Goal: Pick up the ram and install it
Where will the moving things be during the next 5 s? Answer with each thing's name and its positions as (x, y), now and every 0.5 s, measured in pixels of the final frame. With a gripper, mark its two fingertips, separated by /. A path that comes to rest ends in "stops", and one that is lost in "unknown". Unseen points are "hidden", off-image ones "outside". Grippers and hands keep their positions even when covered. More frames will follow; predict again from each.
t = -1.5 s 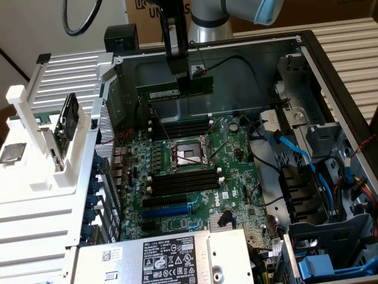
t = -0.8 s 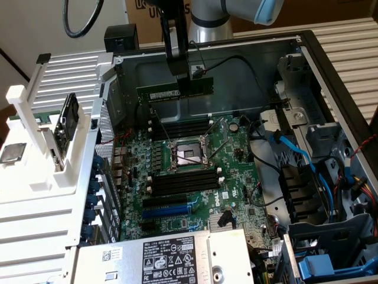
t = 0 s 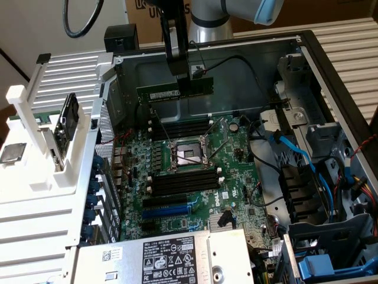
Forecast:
green RAM stick: (175, 91) (175, 92) (175, 93) (174, 94) (174, 95) (174, 96) (174, 97) (175, 99) (175, 100) (175, 103) (175, 106)
black robot gripper: (185, 92)/(184, 89) (185, 93)/(184, 90) (185, 95)/(184, 92) (184, 96)/(184, 93) (184, 97)/(184, 94) (184, 97)/(184, 95) (184, 99)/(184, 96) (185, 100)/(184, 97) (185, 102)/(184, 99) (185, 104)/(184, 101) (185, 108)/(185, 105)

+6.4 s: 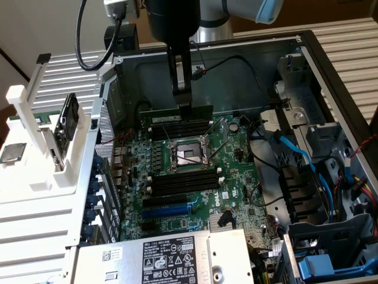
green RAM stick: (177, 116) (178, 123) (179, 130) (180, 138) (181, 144) (182, 150) (184, 156) (184, 159) (185, 162) (185, 164) (185, 166)
black robot gripper: (186, 118)/(185, 115) (187, 125)/(187, 122) (188, 132)/(188, 129) (189, 139)/(189, 136) (190, 146)/(190, 143) (192, 151)/(191, 149) (193, 157)/(192, 154) (193, 161)/(193, 158) (193, 163)/(193, 161) (194, 166)/(193, 163) (194, 168)/(193, 165)

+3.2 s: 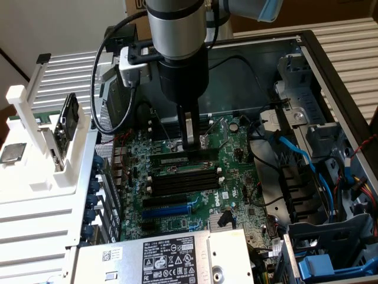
green RAM stick: (184, 158) (185, 160) (185, 163) (185, 165) (185, 167) (185, 168) (185, 170) (185, 173) (185, 174) stops
black robot gripper: (193, 160)/(193, 157) (193, 162)/(193, 159) (193, 164)/(193, 161) (194, 167)/(193, 164) (194, 169)/(193, 166) (194, 170)/(194, 167) (194, 172)/(193, 169) (194, 175)/(193, 172) (194, 176)/(193, 173) stops

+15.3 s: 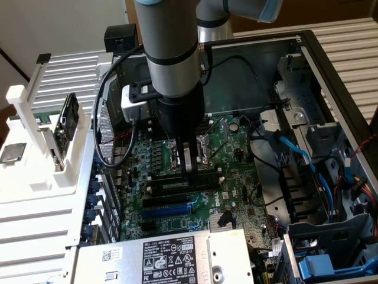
black robot gripper: (193, 185)/(192, 179) (191, 182)/(191, 177) (190, 179)/(190, 175) (189, 177)/(188, 172) (188, 175)/(188, 171) stops

